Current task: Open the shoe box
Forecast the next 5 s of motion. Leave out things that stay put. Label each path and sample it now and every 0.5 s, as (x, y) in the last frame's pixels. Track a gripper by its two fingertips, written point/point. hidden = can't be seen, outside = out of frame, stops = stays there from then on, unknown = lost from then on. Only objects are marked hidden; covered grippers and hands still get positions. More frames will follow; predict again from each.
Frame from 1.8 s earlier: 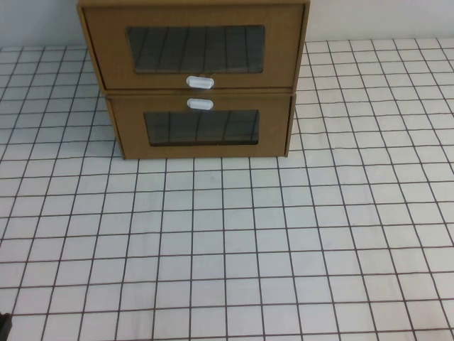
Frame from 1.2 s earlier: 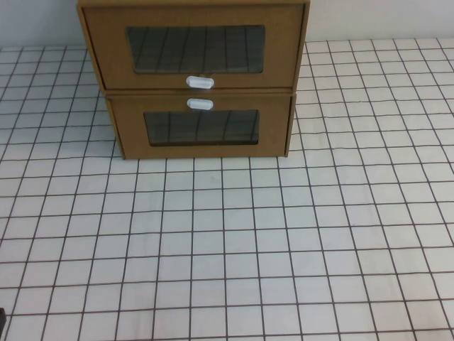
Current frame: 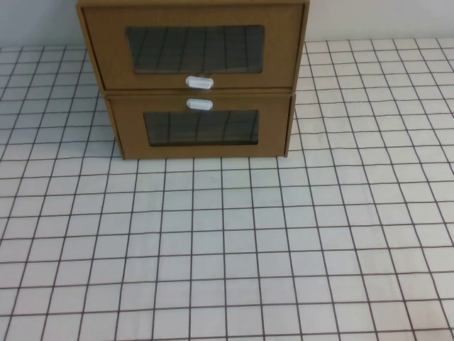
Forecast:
brown cardboard shoe box drawer: (195, 48) (195, 48) (195, 48) (195, 49) (196, 49) (195, 50) (195, 50) (195, 51) (195, 52) (197, 56) (197, 58)
right gripper: outside outside outside outside outside outside (299, 217)/(298, 193) (251, 173)/(255, 155) (197, 120)/(206, 108) (196, 105)/(203, 91) (198, 101)/(204, 87)

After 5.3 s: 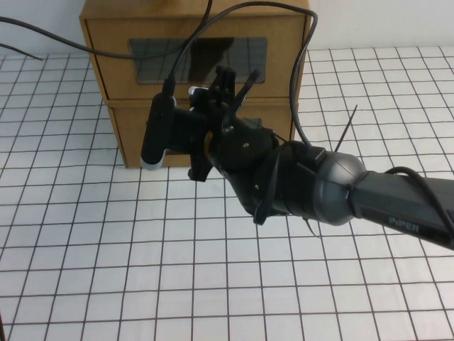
brown cardboard shoe box drawer: (197, 58) (197, 58) (198, 57) (197, 57) (196, 55) (197, 57) (200, 69) (204, 91) (213, 109) (206, 115) (206, 115)
right gripper: (194, 103)/(201, 90) (196, 97)/(202, 84) (198, 97)/(203, 84) (198, 96)/(203, 83) (196, 93)/(200, 82) (197, 95)/(200, 86) (200, 119)/(204, 112) (209, 168)/(213, 162) (219, 202)/(224, 194) (245, 184)/(251, 174) (352, 54)/(357, 43)

